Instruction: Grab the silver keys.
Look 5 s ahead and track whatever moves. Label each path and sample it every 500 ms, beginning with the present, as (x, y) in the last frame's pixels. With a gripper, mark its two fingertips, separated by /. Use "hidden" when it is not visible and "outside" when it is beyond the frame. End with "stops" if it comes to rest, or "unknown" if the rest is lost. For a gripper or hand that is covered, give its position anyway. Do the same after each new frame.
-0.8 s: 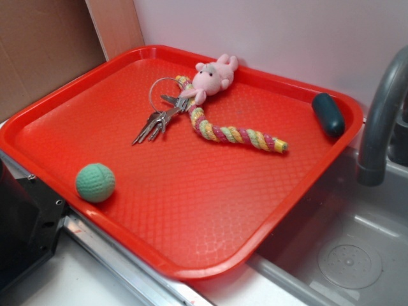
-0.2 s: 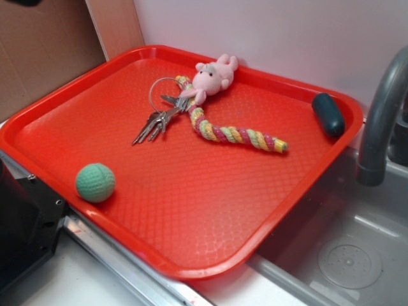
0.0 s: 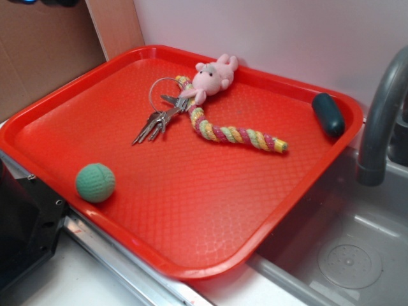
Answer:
silver keys on a ring: (162, 113) (162, 113) (162, 113) (162, 113) (162, 113) (161, 112) (159, 105) (157, 99) (126, 66) (103, 47) (85, 43)
robot's right gripper: outside (112, 34)/(135, 28) (129, 45)/(149, 37) (129, 45)/(149, 37) (158, 68)/(176, 66) (171, 87)/(188, 88) (177, 92)/(186, 93) (175, 86)/(180, 86) (132, 18)/(138, 19) (99, 4)/(109, 8) outside

